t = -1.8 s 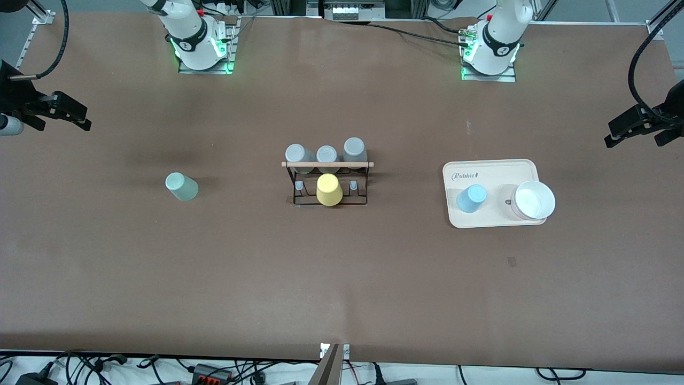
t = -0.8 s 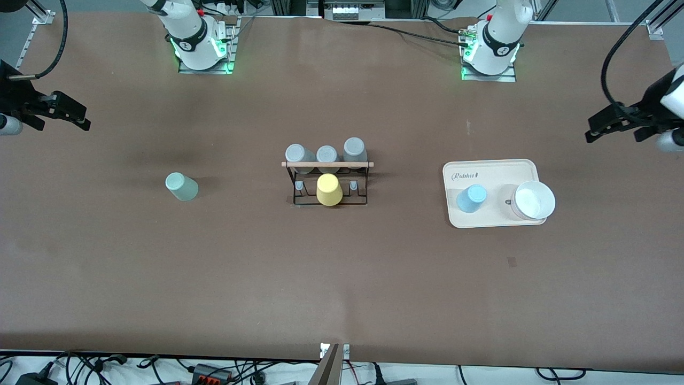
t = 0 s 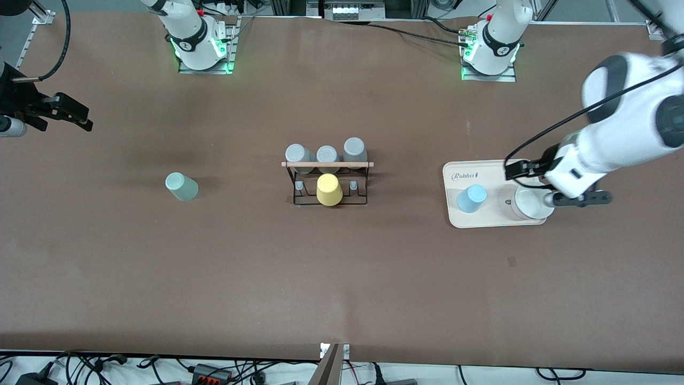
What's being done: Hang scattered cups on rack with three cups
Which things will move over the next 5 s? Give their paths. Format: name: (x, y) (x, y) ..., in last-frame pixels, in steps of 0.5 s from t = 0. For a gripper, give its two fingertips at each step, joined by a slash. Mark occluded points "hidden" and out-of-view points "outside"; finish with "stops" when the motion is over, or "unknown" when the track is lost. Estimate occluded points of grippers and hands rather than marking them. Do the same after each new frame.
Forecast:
blue cup: (471, 198) (471, 198) (471, 199) (470, 200) (473, 204) (457, 206) (412, 199) (383, 195) (366, 191) (355, 189) hidden
robot's left gripper: (509, 176)/(543, 175) (480, 192)/(509, 190) (462, 195)/(489, 192) (463, 195)/(486, 193) (467, 198)/(486, 196) (458, 203)/(479, 197) (405, 194)/(426, 185) (362, 185)/(382, 175) (345, 178)/(364, 168) (343, 185)/(362, 176) (342, 187)/(361, 178)

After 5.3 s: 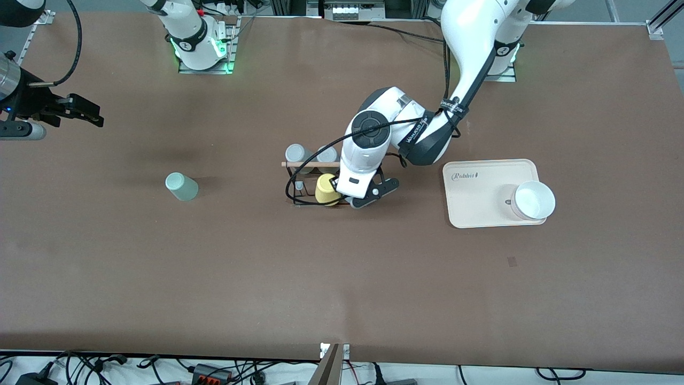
mint green cup: (182, 186) (182, 186) (182, 186) (182, 186) (182, 186) (182, 186) (180, 188) (177, 191) (177, 194) (214, 195) (267, 191)
robot's left gripper: (342, 187)/(361, 178) (343, 190)/(363, 179) (350, 197)/(371, 185) (412, 213)/(440, 193) (495, 211)/(526, 194) (550, 182)/(589, 173) (579, 144)/(621, 143) (592, 139)/(637, 141) (593, 139)/(638, 140) (604, 137)/(651, 137) (603, 139)/(649, 140)
robot's right gripper: (60, 123)/(100, 123) (60, 131)/(100, 131) (62, 136)/(101, 136) (74, 150)/(112, 150) (114, 168)/(147, 167) (156, 178)/(185, 179) (163, 182)/(190, 183) (165, 182)/(191, 184) (159, 190)/(179, 191) (198, 192)/(221, 191) (257, 182)/(281, 183)

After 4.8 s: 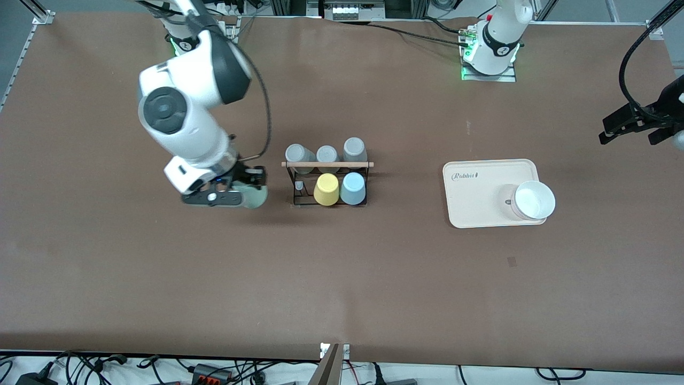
mint green cup: (250, 194) (289, 187) (296, 187) stops
robot's right gripper: (235, 186)/(258, 186) (274, 179)/(296, 181) (281, 177)/(303, 181) (283, 179)/(304, 183) (284, 182)/(306, 186) (285, 182)/(306, 186) (282, 183)/(313, 189) (243, 184)/(276, 193) (140, 195)/(177, 203) (44, 185)/(86, 188) (22, 177)/(67, 178)

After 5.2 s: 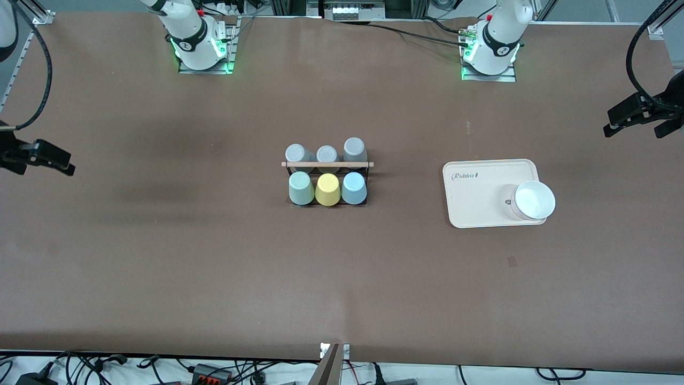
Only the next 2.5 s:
robot's right gripper: (26, 170)/(71, 172) (37, 142)/(81, 144) (45, 132)/(87, 132) stops

